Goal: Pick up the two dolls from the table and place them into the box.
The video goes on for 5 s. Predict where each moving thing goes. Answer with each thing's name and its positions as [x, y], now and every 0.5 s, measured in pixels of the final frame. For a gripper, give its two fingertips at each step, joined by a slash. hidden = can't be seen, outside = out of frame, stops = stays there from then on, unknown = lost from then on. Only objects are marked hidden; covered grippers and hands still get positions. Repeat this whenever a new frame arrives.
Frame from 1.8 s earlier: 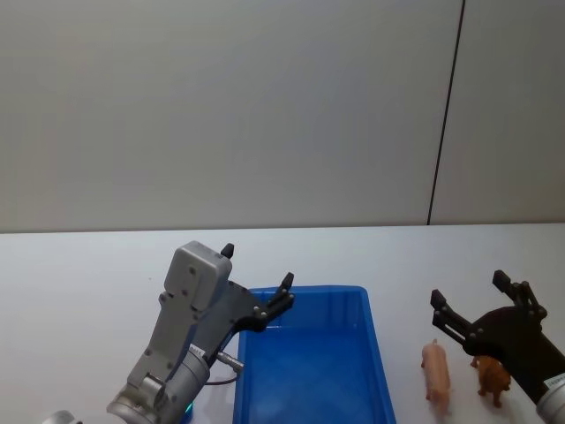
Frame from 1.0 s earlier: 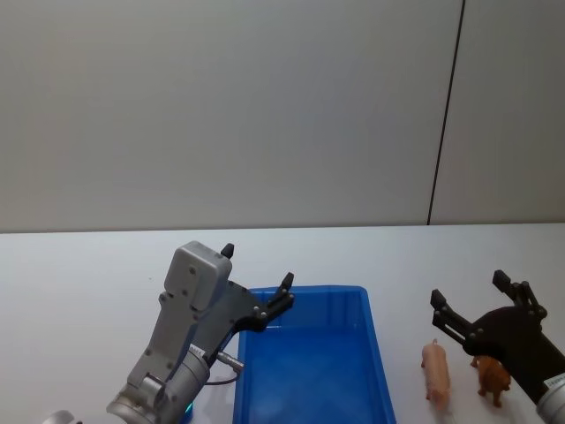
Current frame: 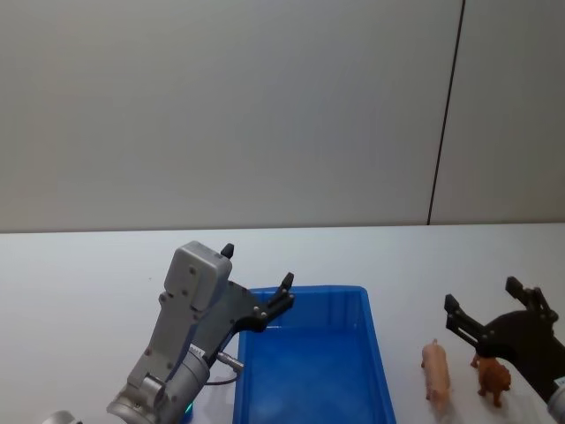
brown toy lion: [491, 373] [491, 373] [491, 373] [491, 373] [482, 357] [471, 338] [451, 329] [391, 361] [336, 392] [314, 410] [314, 410]
robot's right gripper: [449, 301]/[507, 283] [462, 329]/[519, 314] [466, 365]/[522, 349] [471, 382]/[517, 367] [480, 378]/[503, 371] [479, 358]/[503, 350] [444, 334]/[467, 324] [374, 330]/[395, 318] [326, 342]/[361, 318] [334, 345]/[383, 317] [381, 346]/[434, 323]

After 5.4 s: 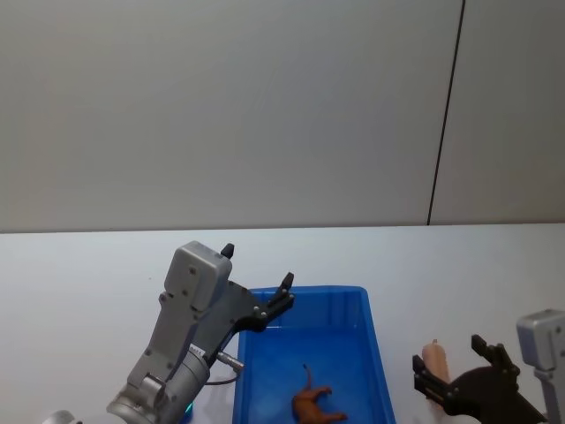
pink toy pig: [436, 375] [436, 375] [436, 375] [433, 373] [429, 363] [412, 354] [369, 355] [325, 357] [316, 357] stops
robot's left gripper: [230, 248]/[286, 276] [230, 248]/[286, 276] [230, 248]/[286, 276] [230, 248]/[286, 276] [230, 248]/[286, 276] [230, 248]/[286, 276] [230, 248]/[286, 276] [230, 248]/[286, 276] [230, 248]/[286, 276] [230, 248]/[286, 276] [217, 257]/[273, 284]
robot's right gripper: [416, 362]/[472, 342] [425, 385]/[480, 366] [413, 397]/[464, 377] [417, 391]/[446, 380] [427, 384]/[445, 378] [420, 358]/[437, 351] [370, 327]/[386, 318] [321, 313]/[357, 292] [342, 306]/[393, 282] [388, 308]/[442, 289] [405, 310]/[460, 293]

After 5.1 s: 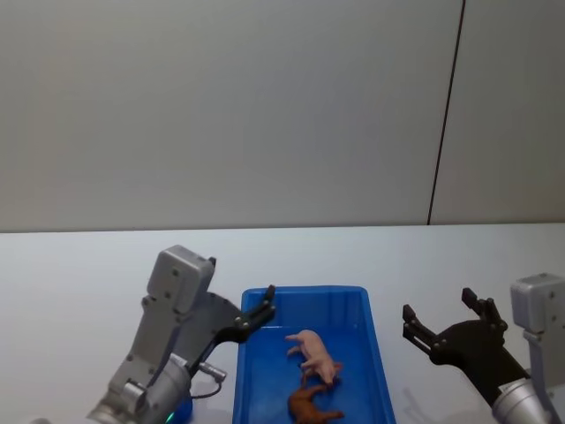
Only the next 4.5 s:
round blue toy: [174, 405] [174, 405] [174, 405] [174, 405] [172, 405] [170, 398] [175, 383] [210, 346] [258, 323] [270, 358]
robot's left gripper: [211, 263]/[267, 289] [169, 304]/[225, 327] [141, 345]/[197, 366] [136, 376]/[188, 396] [152, 394]/[179, 405] [156, 391]/[172, 397] [164, 374]/[176, 379] [201, 336]/[209, 340] [264, 290]/[278, 300] [292, 263]/[329, 293]

